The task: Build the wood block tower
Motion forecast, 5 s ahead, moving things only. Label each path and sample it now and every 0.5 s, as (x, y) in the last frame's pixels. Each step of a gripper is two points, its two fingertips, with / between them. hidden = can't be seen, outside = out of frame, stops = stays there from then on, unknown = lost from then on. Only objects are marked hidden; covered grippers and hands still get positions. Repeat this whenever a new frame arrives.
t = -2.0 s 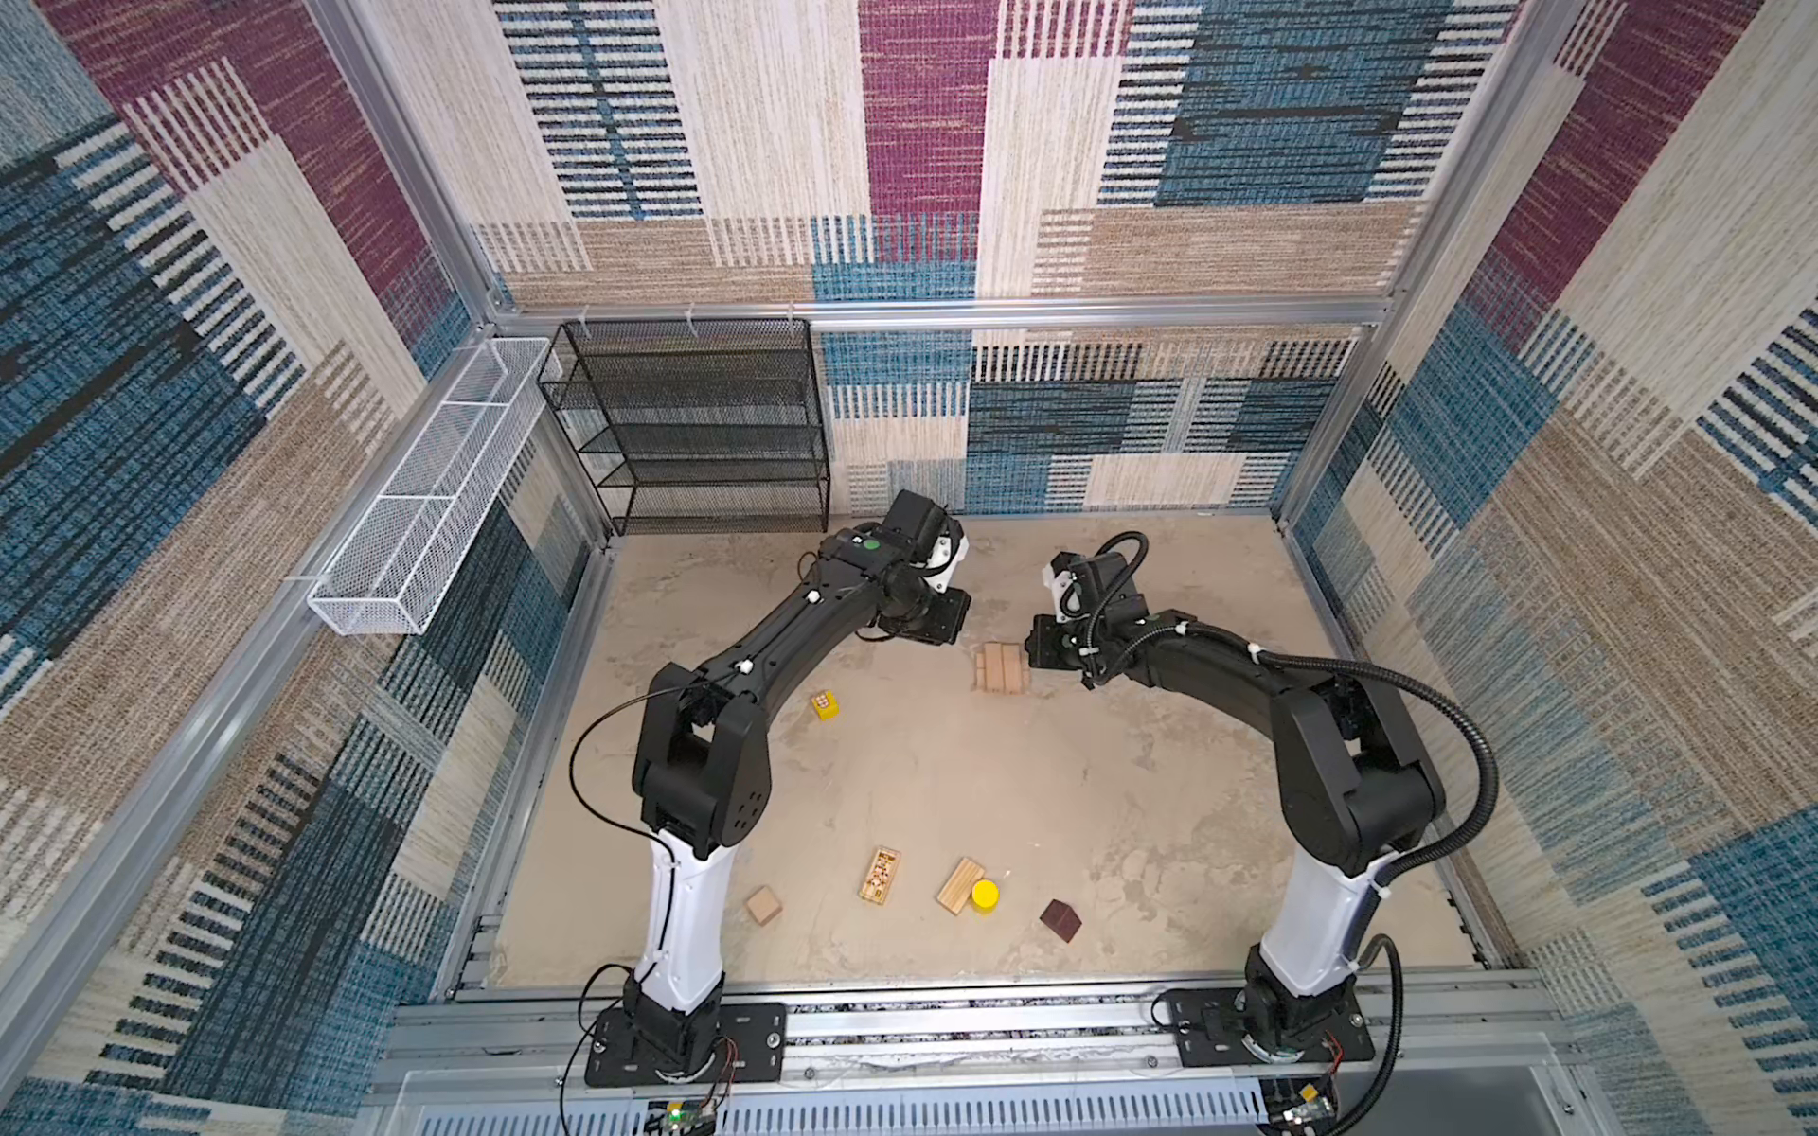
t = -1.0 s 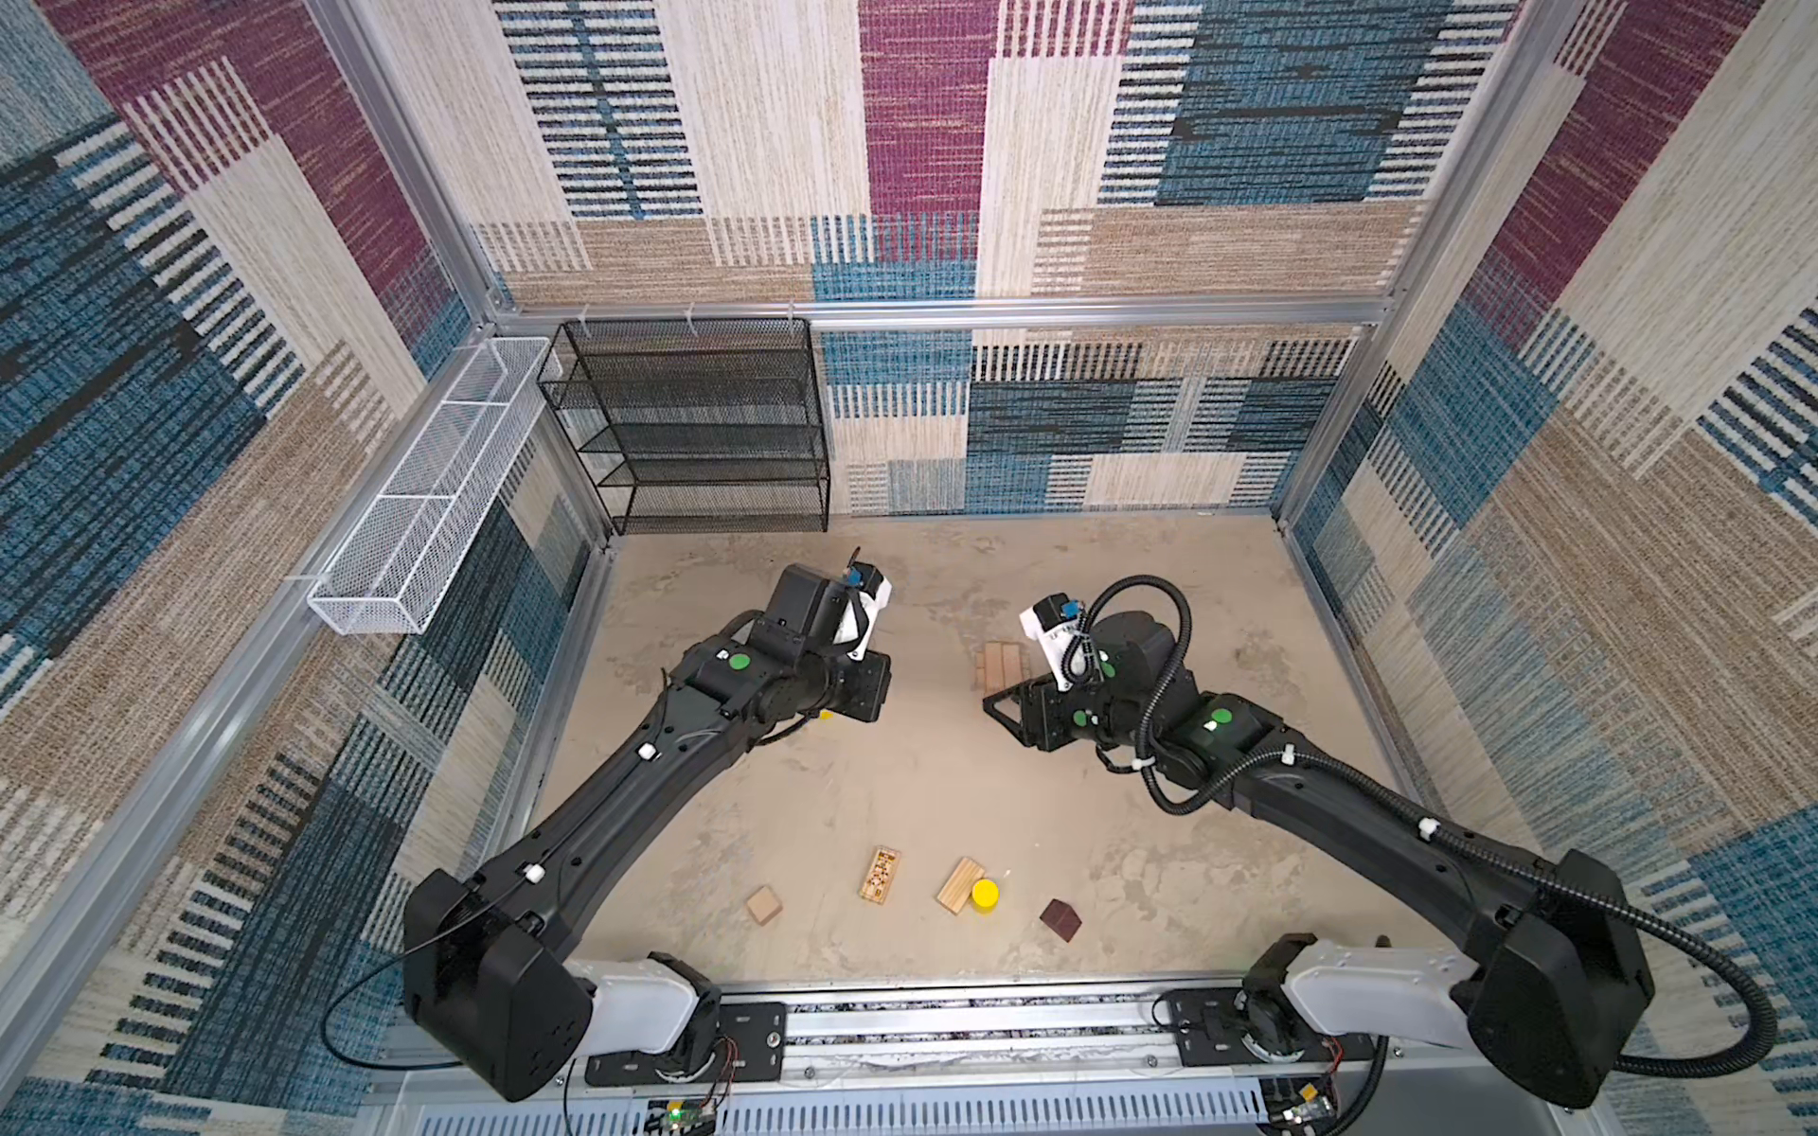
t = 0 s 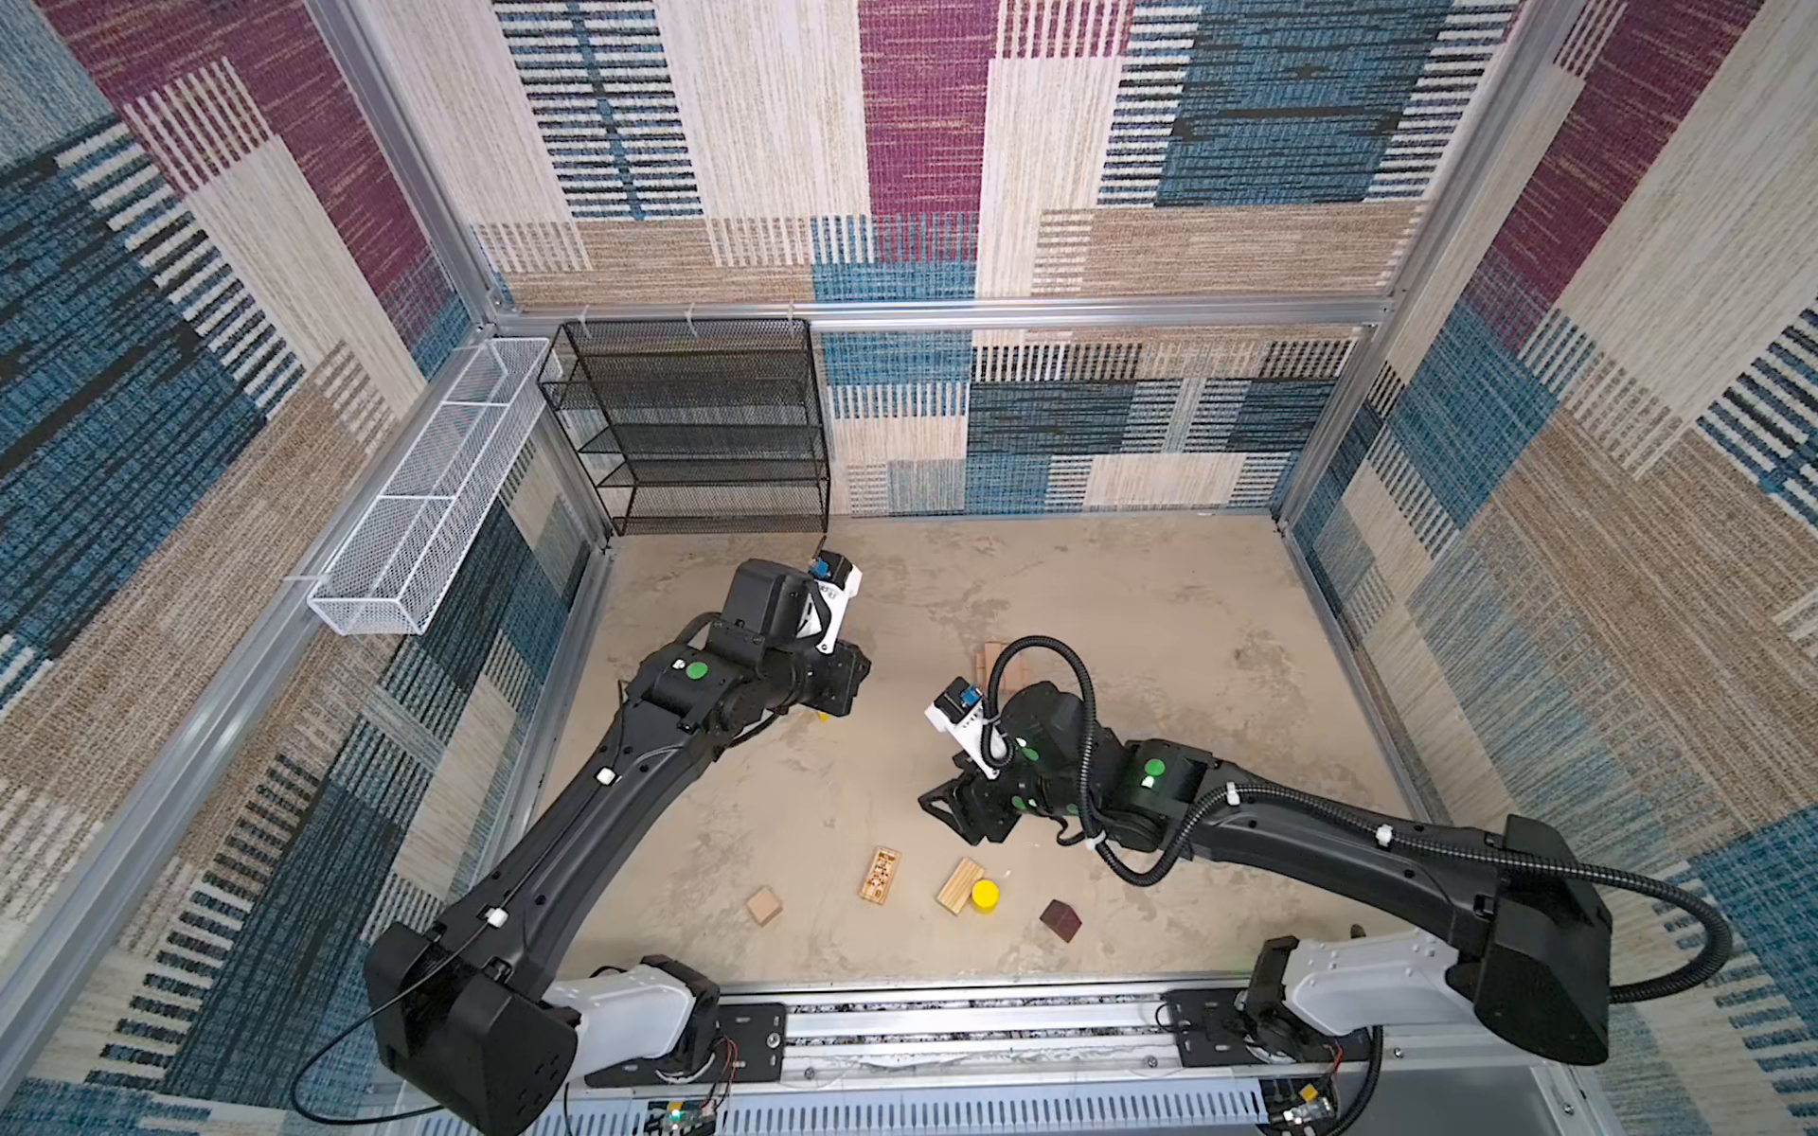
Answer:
robot's left gripper: (850, 662)/(868, 668) (835, 688)/(855, 694) (811, 689)/(837, 694) (804, 689)/(835, 692) (786, 682)/(817, 684) (789, 686)/(820, 688) stops
robot's right gripper: (921, 804)/(954, 765) (903, 831)/(935, 789) (909, 856)/(939, 812) (884, 891)/(912, 843) (855, 882)/(889, 835) (857, 876)/(895, 831) (859, 877)/(897, 831) (858, 879)/(896, 832) (860, 889)/(897, 844) stops

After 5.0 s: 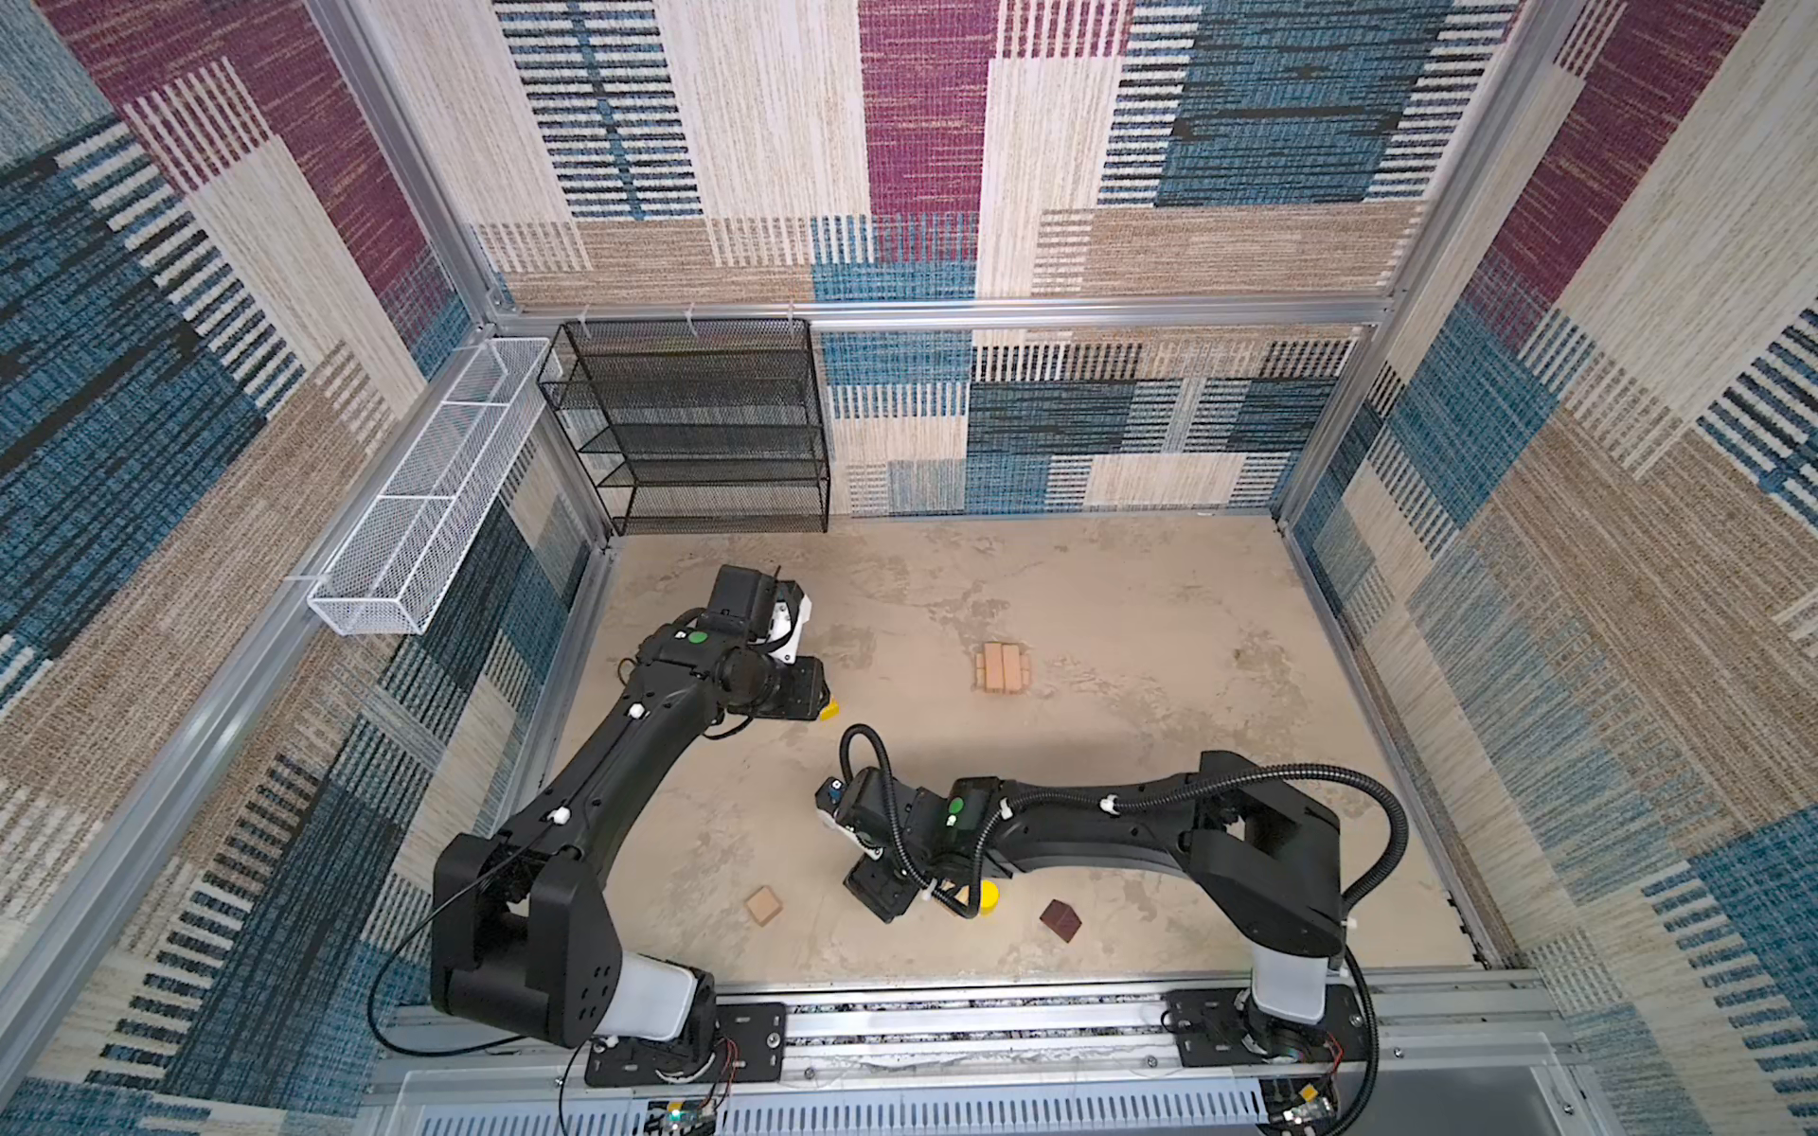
robot's left gripper: (797, 697)/(827, 698) (797, 697)/(827, 698) (797, 697)/(827, 698) (797, 697)/(827, 698) (796, 697)/(826, 698) (794, 696)/(824, 697) (793, 695)/(824, 696) (792, 694)/(823, 695) (819, 657)/(847, 656) (884, 570)/(908, 572) (897, 601)/(919, 607)
robot's right gripper: (857, 894)/(889, 849) (859, 895)/(888, 852) (866, 902)/(894, 858) (866, 900)/(893, 857) (868, 896)/(894, 856) (872, 887)/(901, 848) (882, 866)/(913, 829) (904, 826)/(939, 796) (950, 749)/(992, 731) (1001, 676)/(1045, 673) (1000, 662)/(1043, 663)

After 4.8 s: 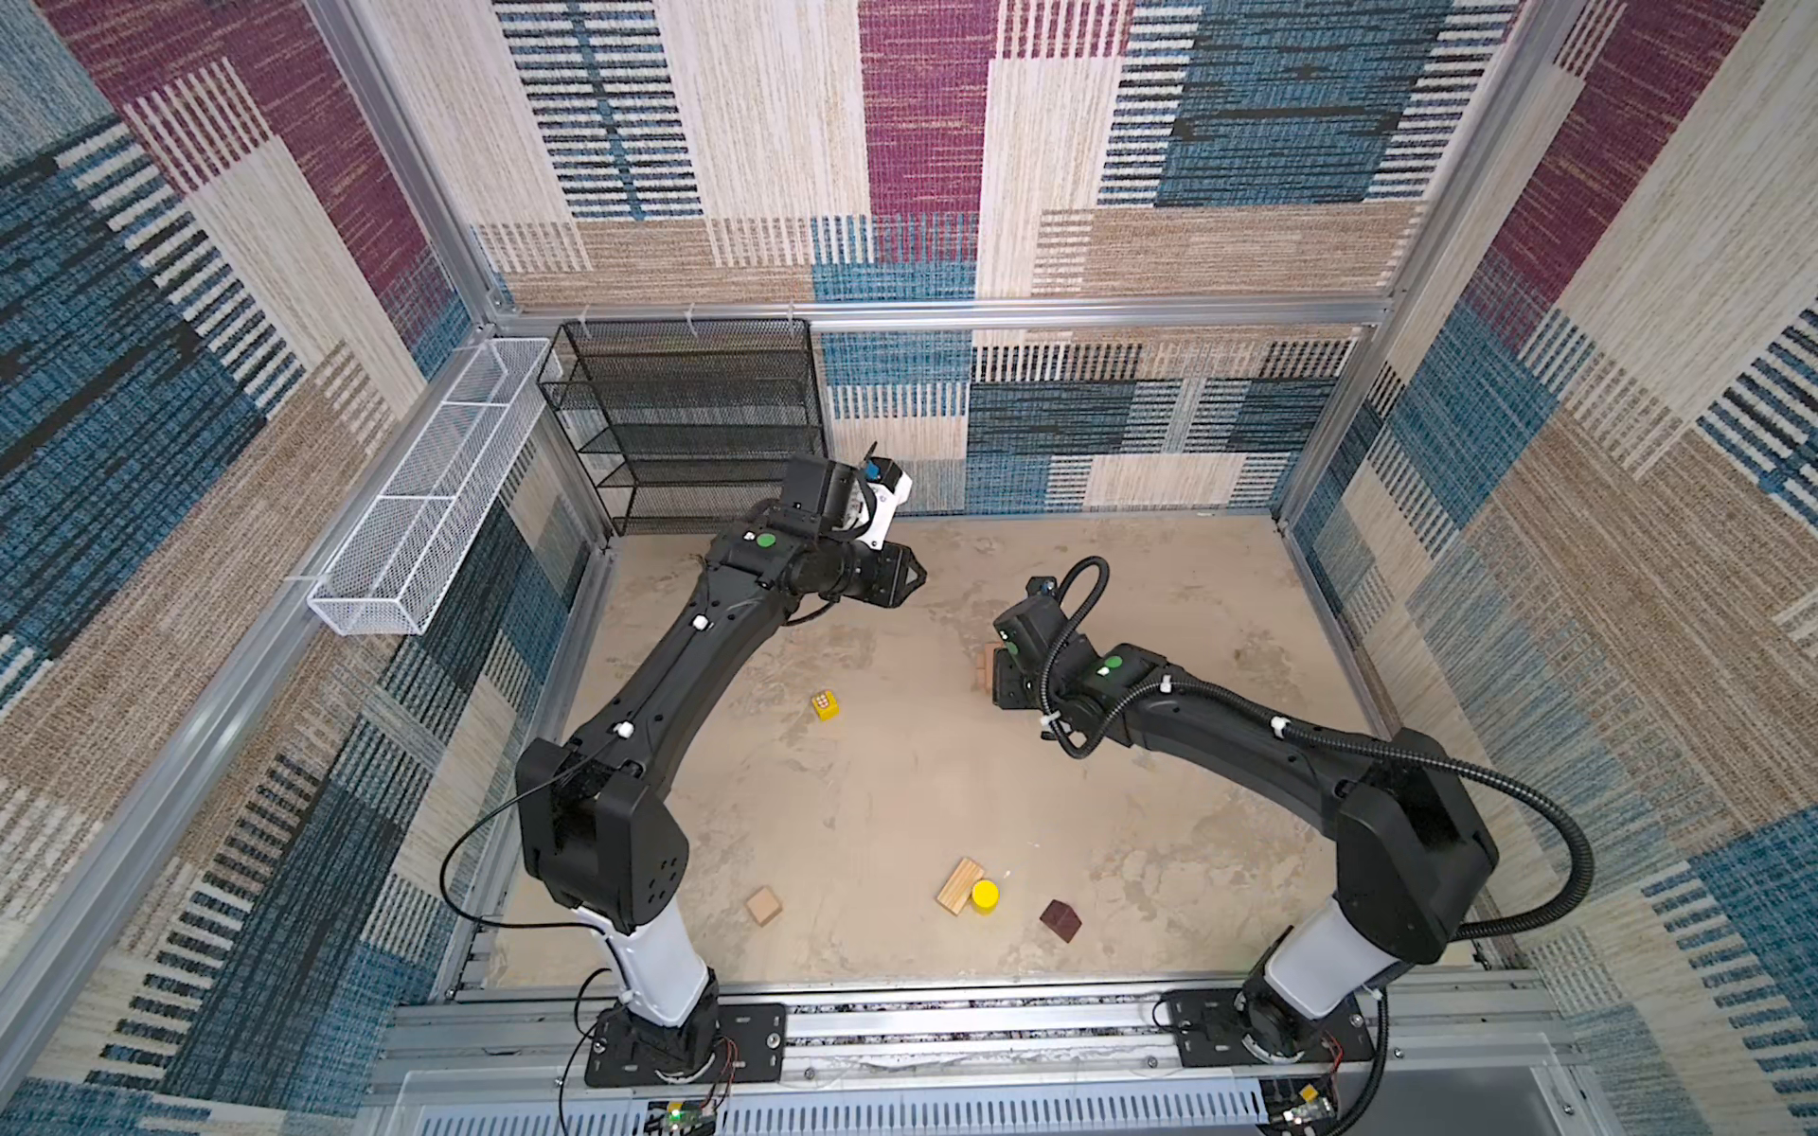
robot's left gripper: (900, 572)/(922, 577) (902, 604)/(927, 617) (905, 630)/(934, 659) stops

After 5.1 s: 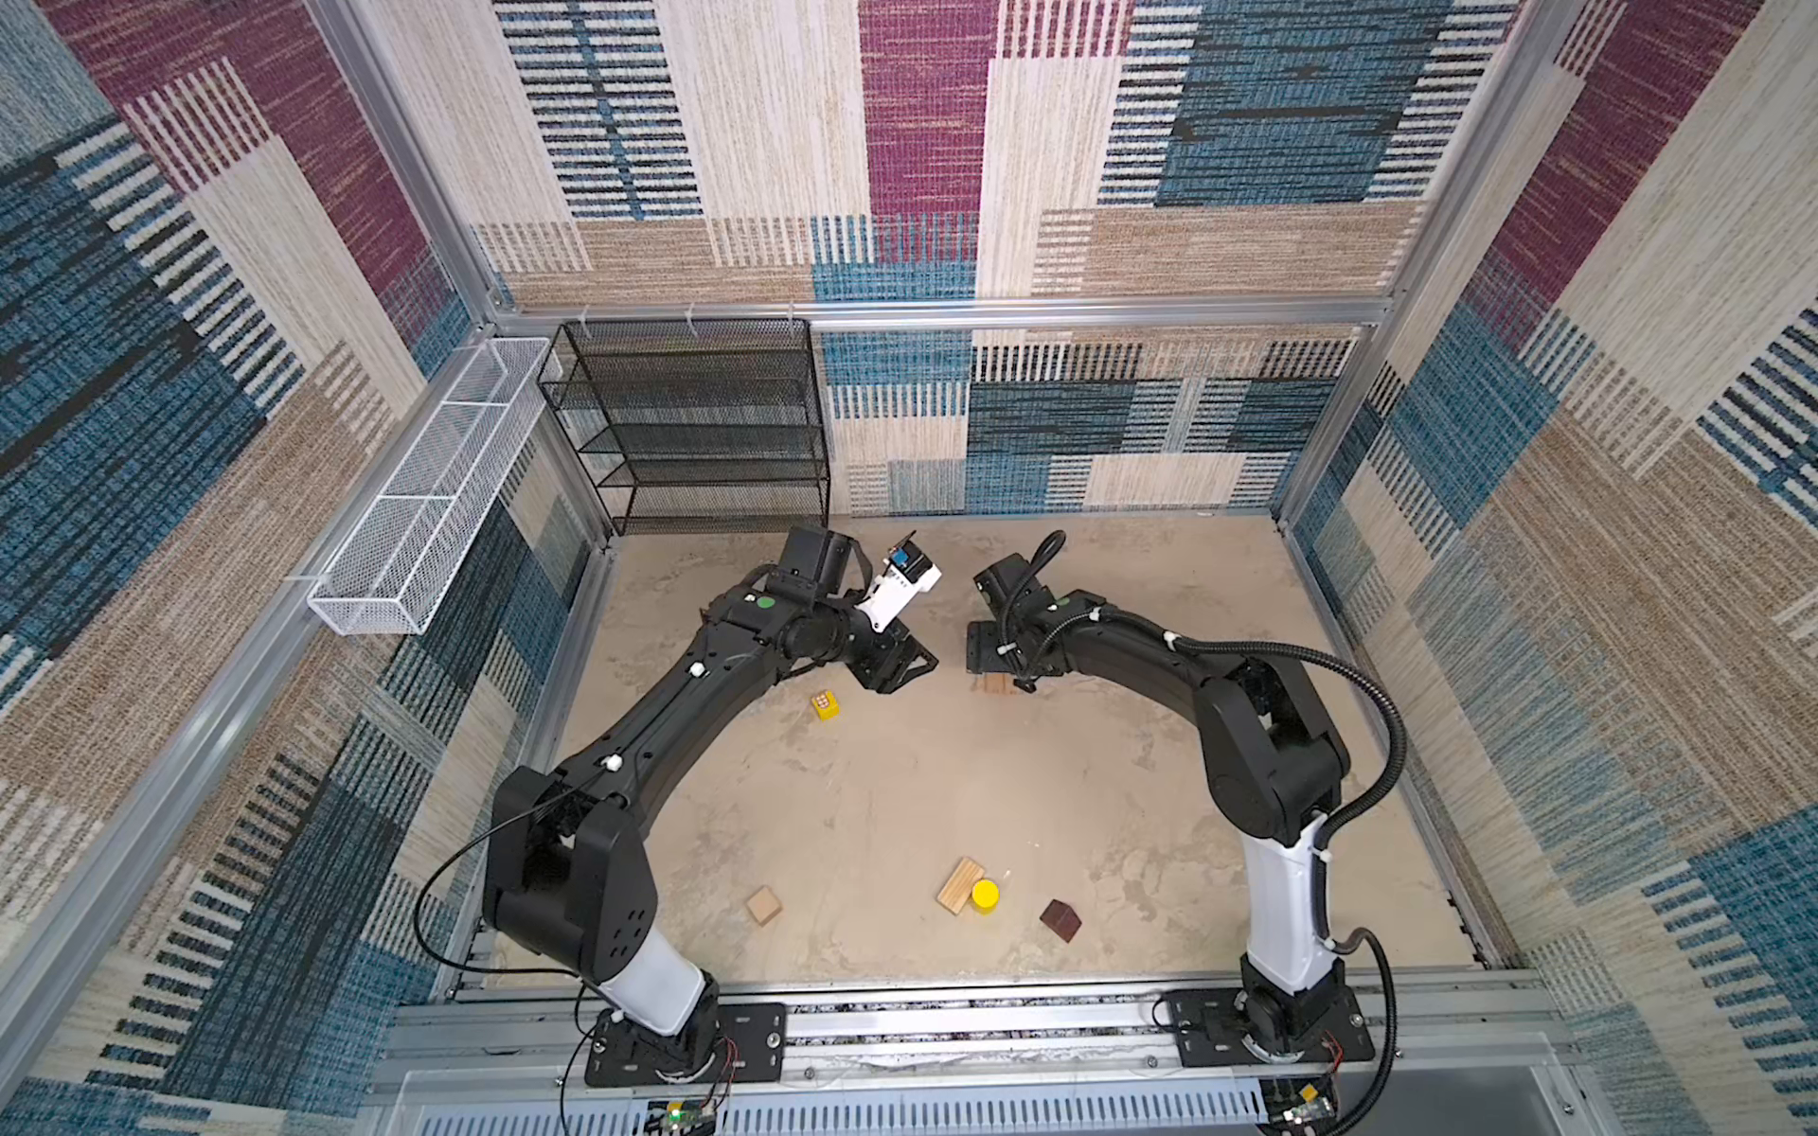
robot's left gripper: (906, 634)/(934, 665) (905, 633)/(934, 664) (907, 634)/(935, 665) (907, 636)/(935, 667) (905, 635)/(934, 667) (897, 628)/(927, 660) (892, 622)/(924, 654) (887, 613)/(922, 641) (875, 625)/(911, 647) (846, 743)/(876, 773) (887, 787)/(902, 843)
robot's right gripper: (976, 653)/(1030, 655) (974, 651)/(1028, 653) (973, 653)/(1026, 655) (972, 654)/(1024, 656) (972, 645)/(1028, 648) (982, 643)/(1040, 644) (980, 669)/(1031, 664) (971, 725)/(1014, 707) (989, 788)/(1020, 763) (971, 843)/(996, 817) (958, 873)/(989, 841)

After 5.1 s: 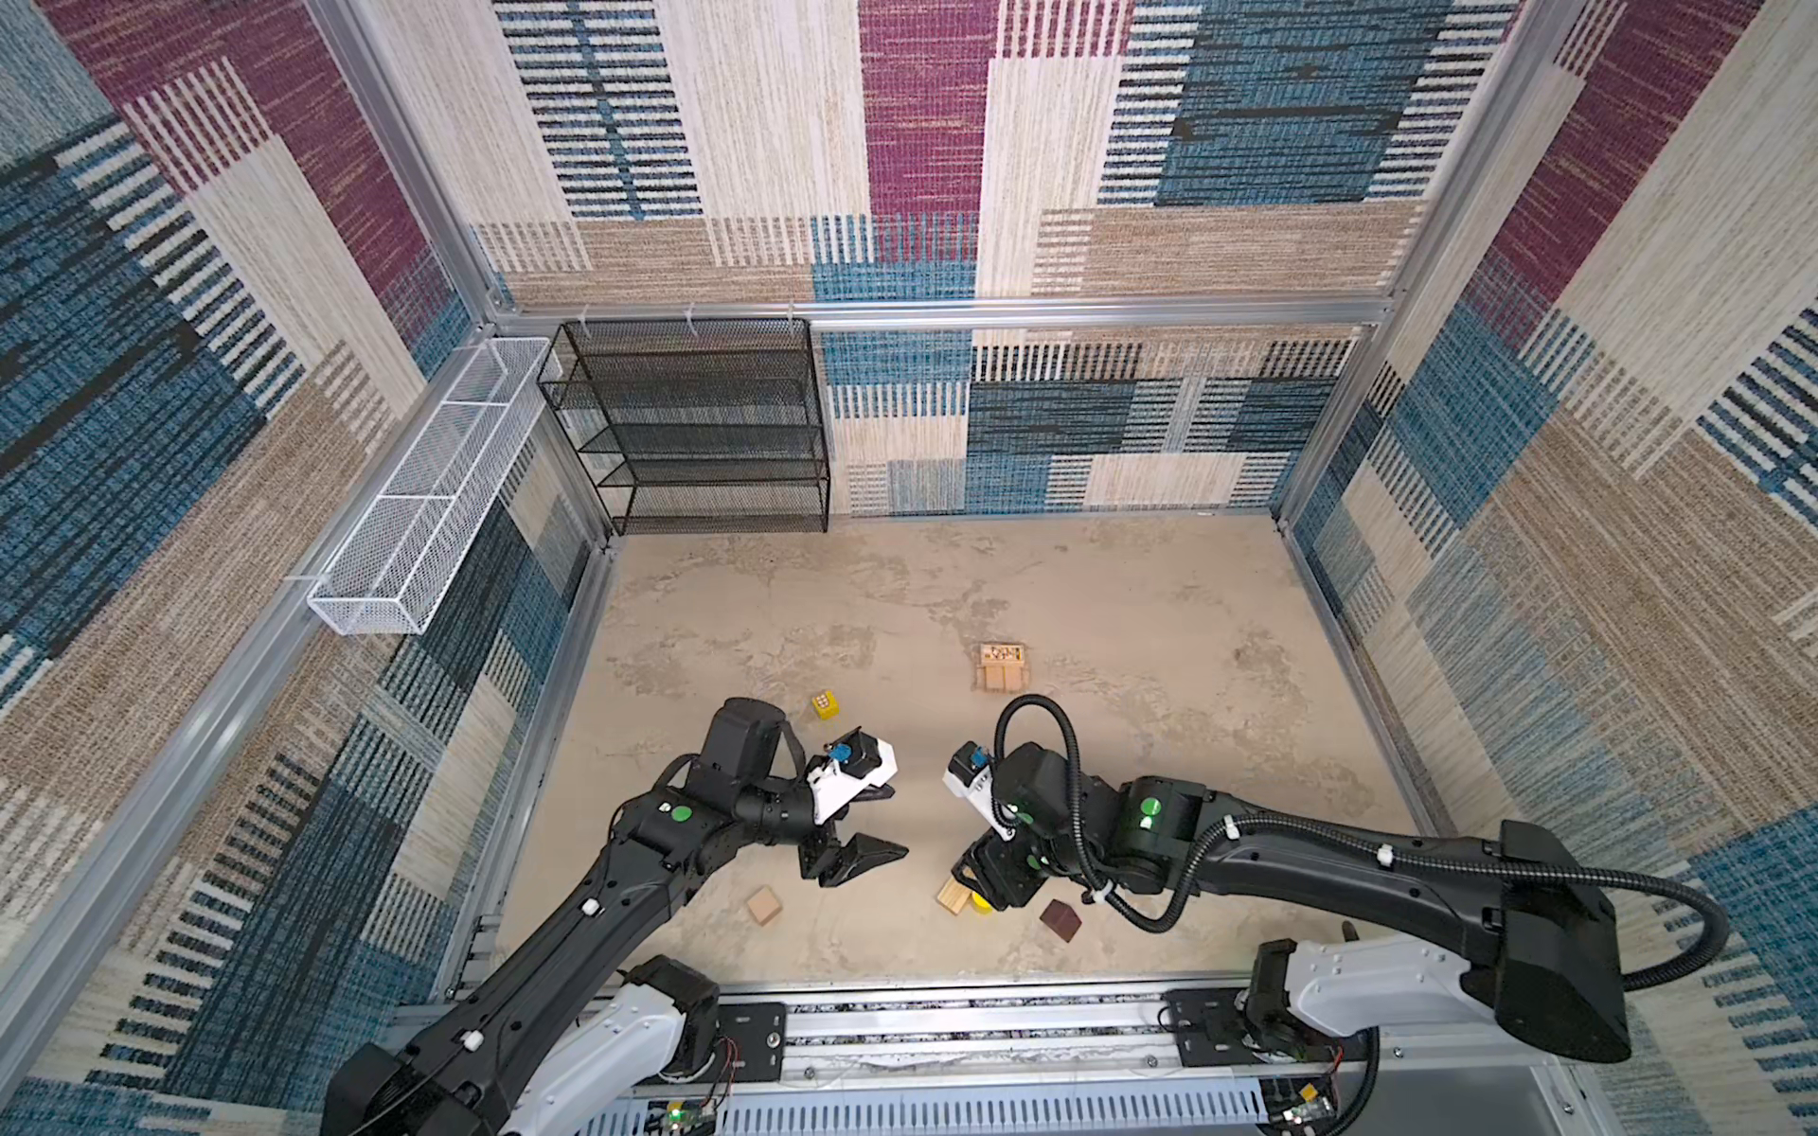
robot's right gripper: (955, 877)/(988, 843) (944, 891)/(981, 848) (941, 903)/(979, 858) (938, 904)/(972, 864) (945, 907)/(978, 866) (952, 897)/(984, 862) (952, 866)/(988, 838) (957, 819)/(1000, 798) stops

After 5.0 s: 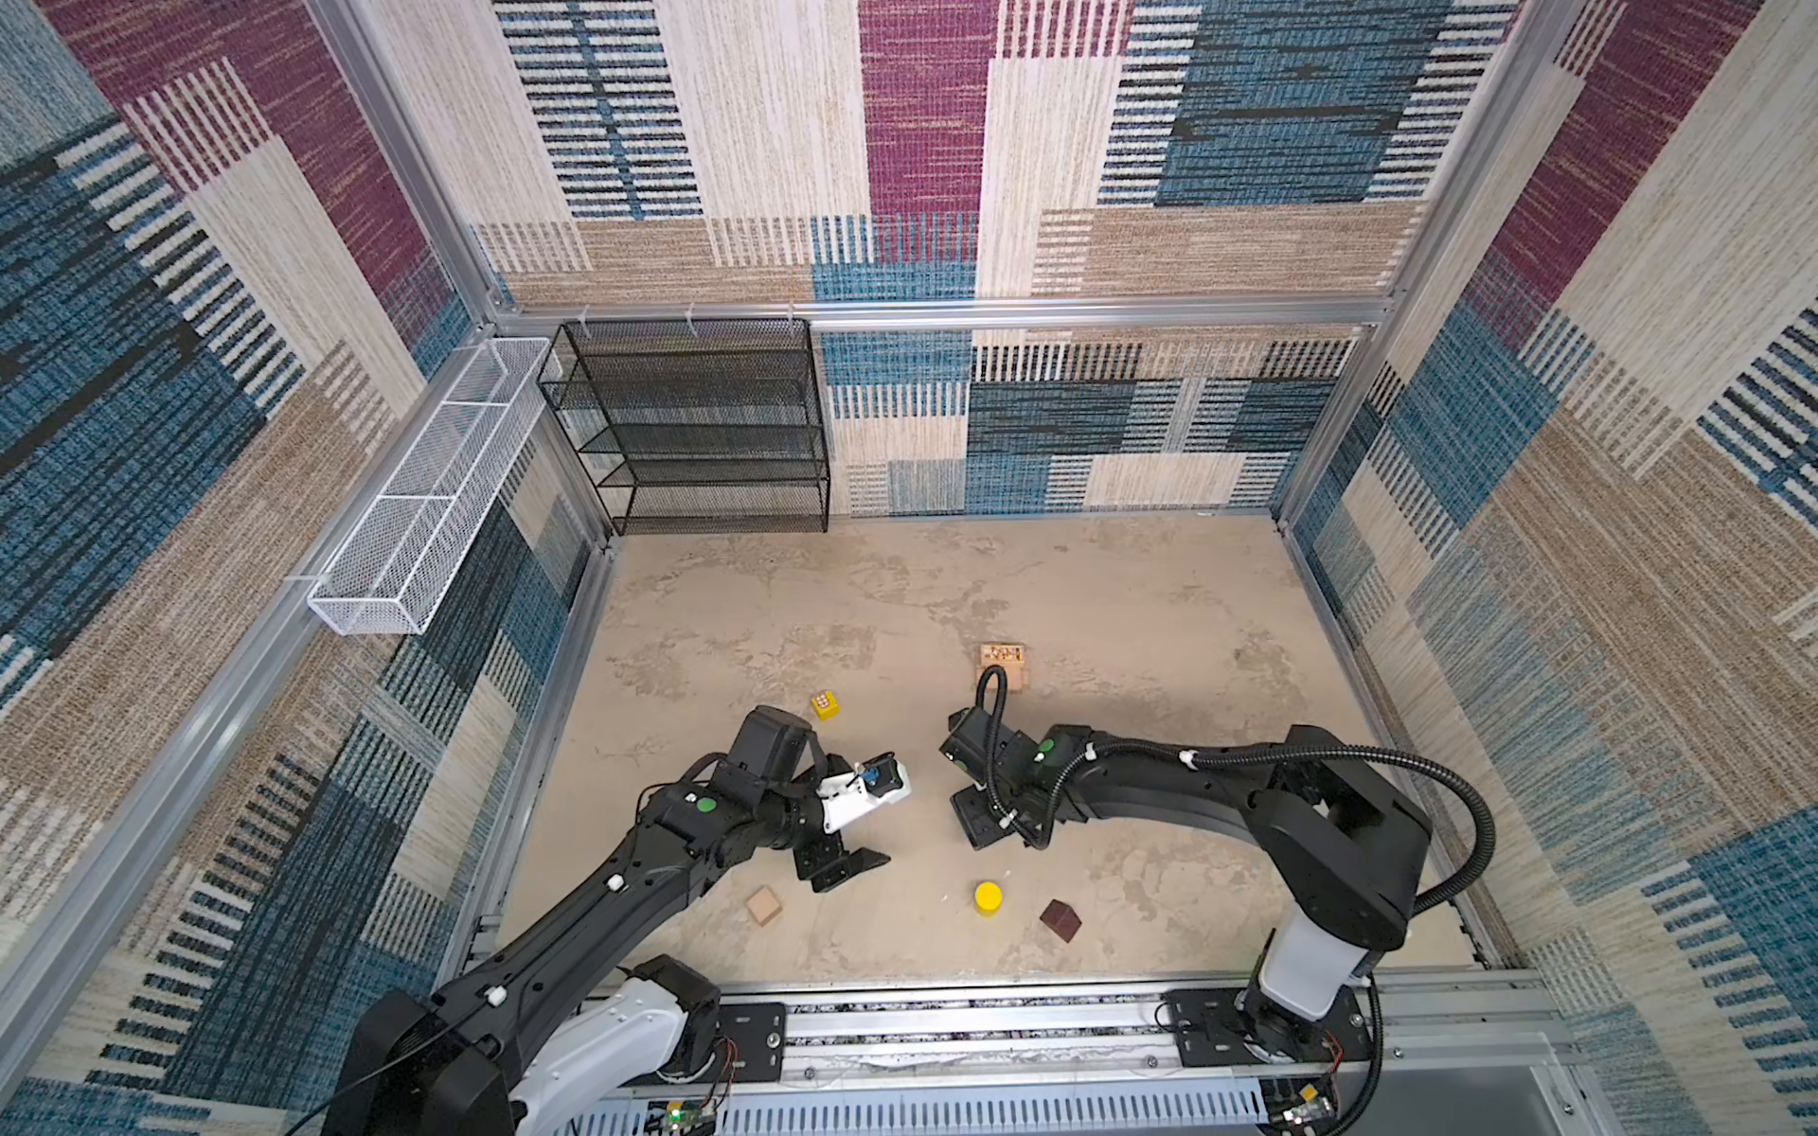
robot's left gripper: (868, 794)/(885, 859) (893, 675)/(927, 730) (917, 673)/(947, 721) (912, 676)/(943, 724) stops
robot's right gripper: (966, 823)/(1004, 802) (977, 742)/(1019, 730) (986, 689)/(1029, 690) (990, 692)/(1031, 695) (983, 688)/(1024, 689) stops

